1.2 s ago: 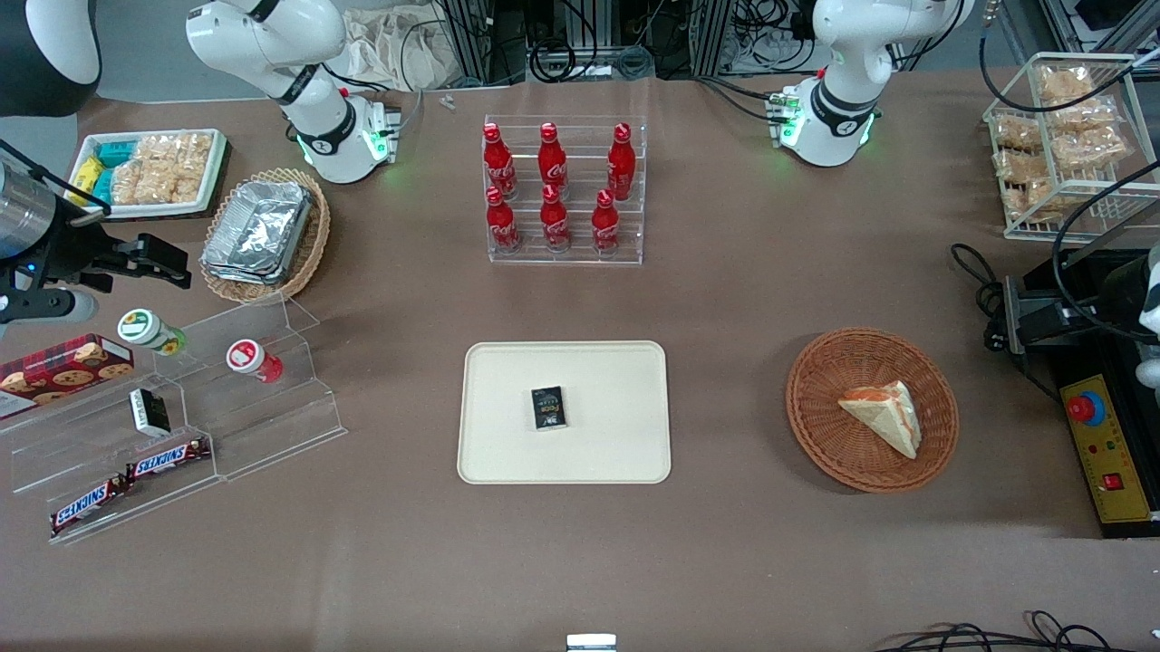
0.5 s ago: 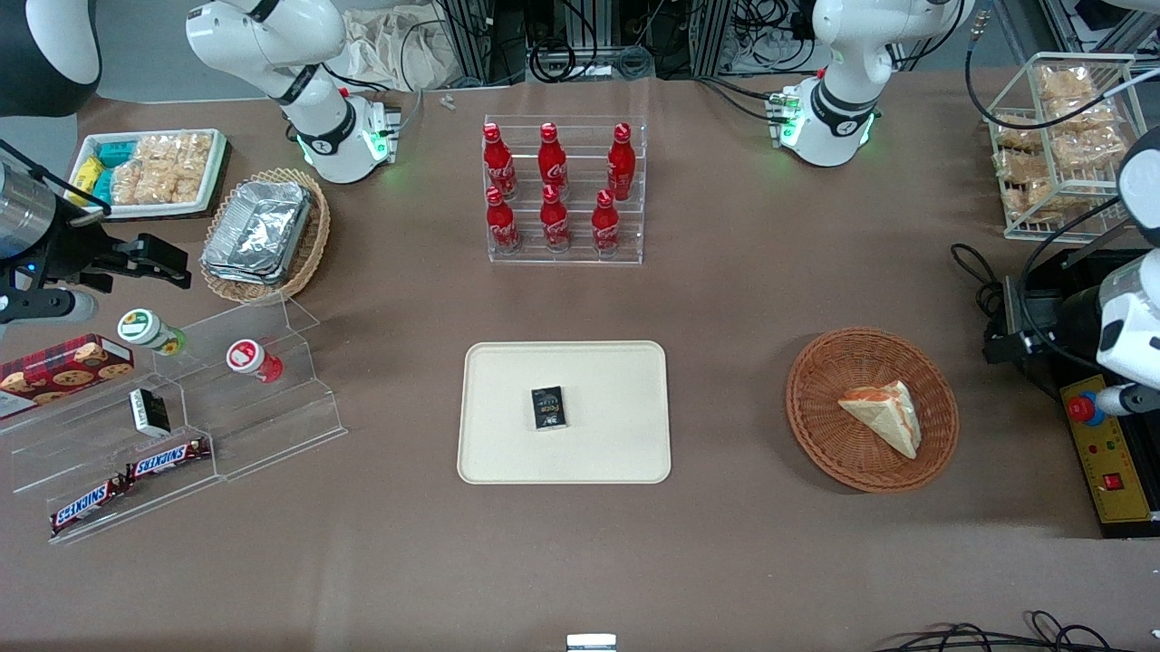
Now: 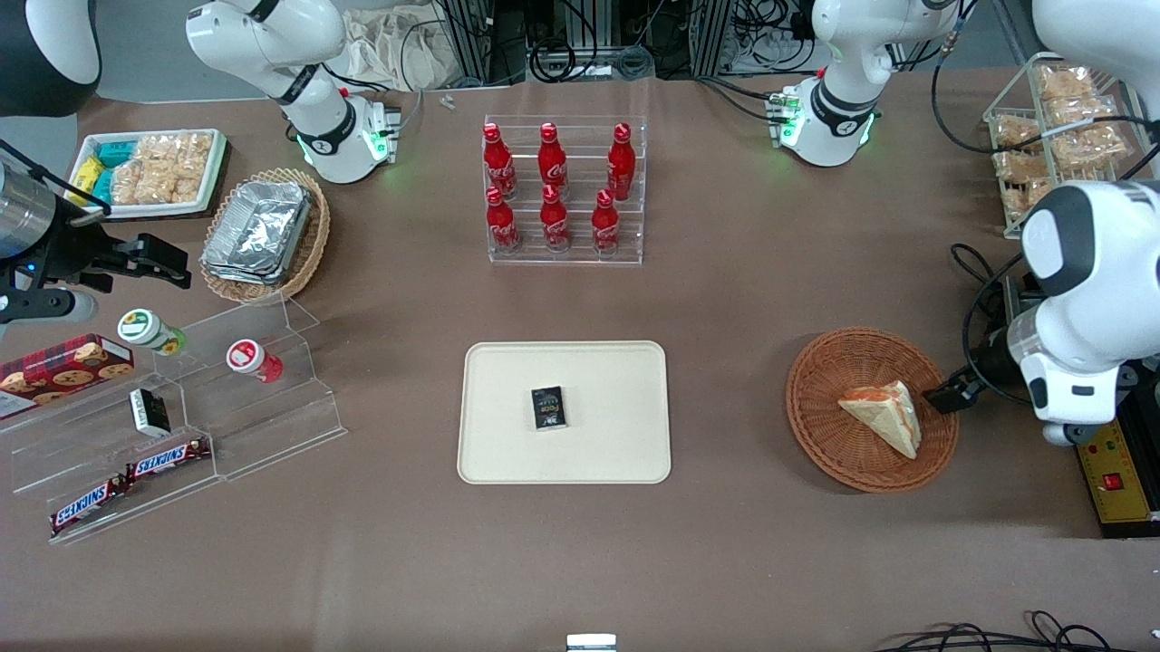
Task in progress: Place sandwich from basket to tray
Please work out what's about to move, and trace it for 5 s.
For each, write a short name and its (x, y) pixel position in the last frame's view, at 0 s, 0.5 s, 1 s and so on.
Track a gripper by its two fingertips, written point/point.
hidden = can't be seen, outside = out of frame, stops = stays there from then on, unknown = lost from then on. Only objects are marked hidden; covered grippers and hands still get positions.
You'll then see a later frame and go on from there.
wrapped triangular sandwich: (884, 415) (884, 415) (884, 415) (884, 415) (896, 410) (899, 396) (799, 393) (650, 423) (624, 422) stops
gripper: (940, 405)/(977, 366) (920, 428)/(950, 387) (902, 431)/(928, 390) (885, 425)/(908, 388) (888, 417)/(897, 403) (921, 384)/(929, 377) (781, 372)/(793, 370) (648, 410)/(658, 410) (617, 408)/(628, 407) (619, 412)/(664, 404) (820, 404)/(879, 378)

